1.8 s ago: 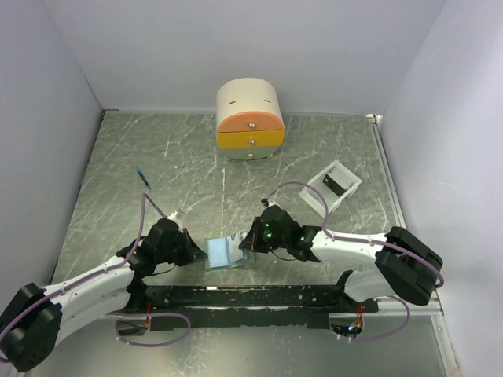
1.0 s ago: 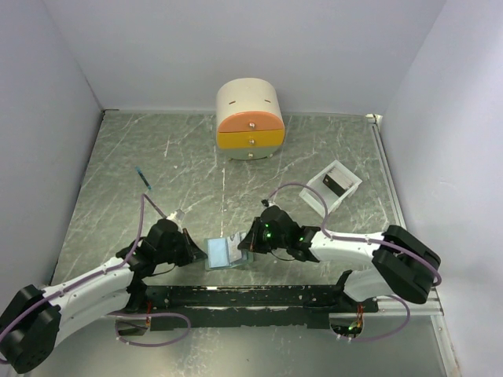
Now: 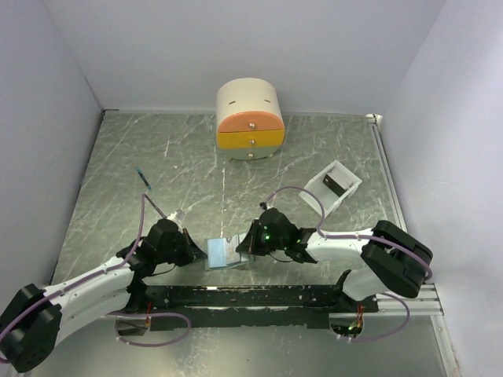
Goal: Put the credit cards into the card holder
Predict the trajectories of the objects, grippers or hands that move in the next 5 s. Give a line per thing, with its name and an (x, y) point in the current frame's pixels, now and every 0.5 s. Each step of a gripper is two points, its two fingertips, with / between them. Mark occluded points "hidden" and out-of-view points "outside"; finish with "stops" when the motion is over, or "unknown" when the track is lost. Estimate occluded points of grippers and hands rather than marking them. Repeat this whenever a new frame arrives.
silver credit card: (233, 250) (232, 250) (231, 251) (229, 251) (229, 251) (226, 252) (222, 252) (223, 253) (224, 251) stops
robot's left gripper: (206, 255)/(206, 255) (206, 255)/(206, 255) (206, 256)/(206, 256) (206, 256)/(206, 256) (206, 255)/(206, 255) (207, 255)/(207, 255) (208, 256)/(208, 256) (209, 254)/(209, 254) (210, 250)/(210, 250) (215, 249)/(219, 247) (218, 248)/(220, 247)
robot's right gripper: (237, 250)/(238, 250) (239, 253)/(241, 254) (237, 253)/(237, 253) (234, 253)/(235, 253) (237, 251)/(242, 251) (228, 253)/(233, 254) (224, 254)/(230, 254) (225, 253)/(232, 253) (237, 247)/(239, 247) stops

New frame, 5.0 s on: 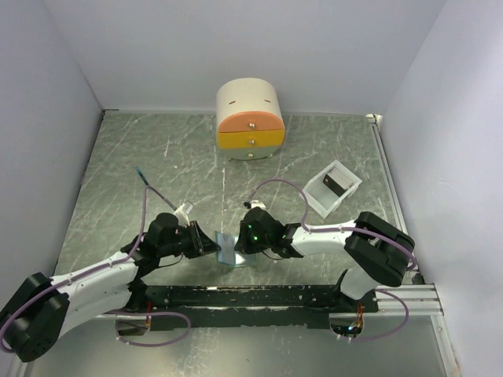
light blue card holder: (236, 251) (234, 250) (234, 250) (234, 250) (233, 249) (232, 247) (231, 246) (227, 242) (224, 243) (226, 244) (229, 244)
robot's left gripper: (218, 248)/(220, 247) (218, 247)/(218, 247) (217, 248)/(217, 247) (216, 248)/(217, 247) (216, 248)/(218, 248) (217, 247)/(217, 247) (215, 245)/(215, 245) (211, 238)/(211, 238) (208, 240)/(208, 240) (213, 241)/(213, 241) (215, 241)/(215, 241)
robot's right gripper: (235, 248)/(237, 248) (229, 249)/(231, 248) (228, 249)/(229, 249) (228, 249)/(229, 249) (227, 249)/(229, 249) (227, 249)/(229, 249) (229, 248)/(238, 246) (222, 244)/(231, 242) (227, 243)/(231, 242) (221, 241)/(225, 240) (222, 240)/(226, 239)

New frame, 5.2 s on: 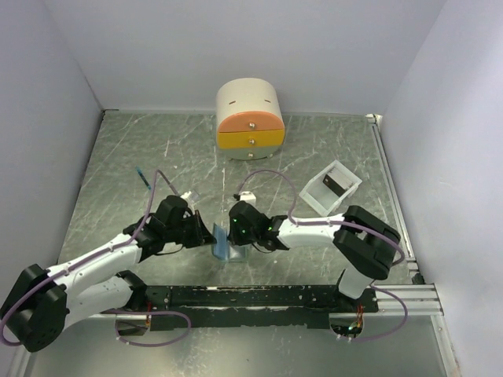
robot's left gripper: (215, 241)/(215, 241) (216, 241)/(216, 241) (215, 241)/(216, 241) (205, 243)/(214, 241) (200, 235)/(216, 232) (211, 241)/(223, 240) (213, 242)/(225, 242) (210, 227)/(223, 230) (206, 229)/(220, 233) stops
robot's right gripper: (229, 237)/(234, 236) (238, 231)/(245, 230) (240, 215)/(251, 214) (236, 218)/(246, 216) (244, 199)/(256, 196) (254, 183)/(266, 180) (296, 167)/(309, 164) (322, 169)/(334, 164) (333, 186)/(344, 179) stops

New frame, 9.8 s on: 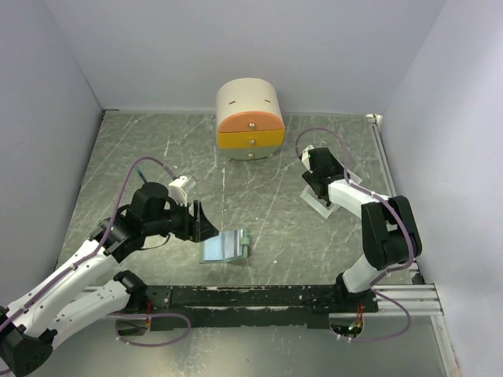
black credit card: hidden hidden hidden hidden hidden hidden hidden (288, 166) (258, 184) (227, 203) (216, 214)
robot's left gripper: (204, 228)/(218, 232) (205, 228)/(218, 232) (204, 228)/(218, 232) (204, 227)/(218, 231) (204, 227)/(218, 231) (204, 227)/(218, 231) (204, 227)/(217, 231) (207, 221)/(219, 221) (220, 216)/(225, 215) (219, 214)/(223, 213) (215, 211)/(215, 211)
robot's right gripper: (329, 186)/(343, 175) (329, 190)/(340, 179) (333, 185)/(340, 179) (336, 181)/(339, 178) (337, 181)/(338, 180) (335, 177)/(336, 176) (327, 169)/(328, 169) (298, 166)/(299, 165) (250, 199)/(250, 199) (228, 207)/(228, 207) (228, 211)/(231, 211)

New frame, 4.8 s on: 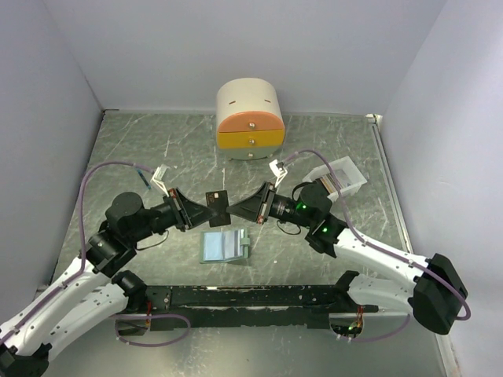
black credit card: (219, 208) (214, 221) (210, 235) (213, 244) (218, 248) (219, 249) (219, 249) (221, 243) (222, 246) stops
robot's left gripper: (217, 211)/(217, 211) (210, 215)/(210, 215) (209, 238)/(209, 238) (212, 246)/(212, 246) (217, 251)/(217, 251) (218, 250)/(218, 250) (219, 251)/(219, 251) (221, 244)/(221, 244) (221, 247)/(221, 247) stops
robot's right gripper: (227, 209)/(228, 208) (235, 215)/(240, 216) (228, 242)/(234, 242) (235, 244)/(240, 244) (237, 245)/(241, 244) stops

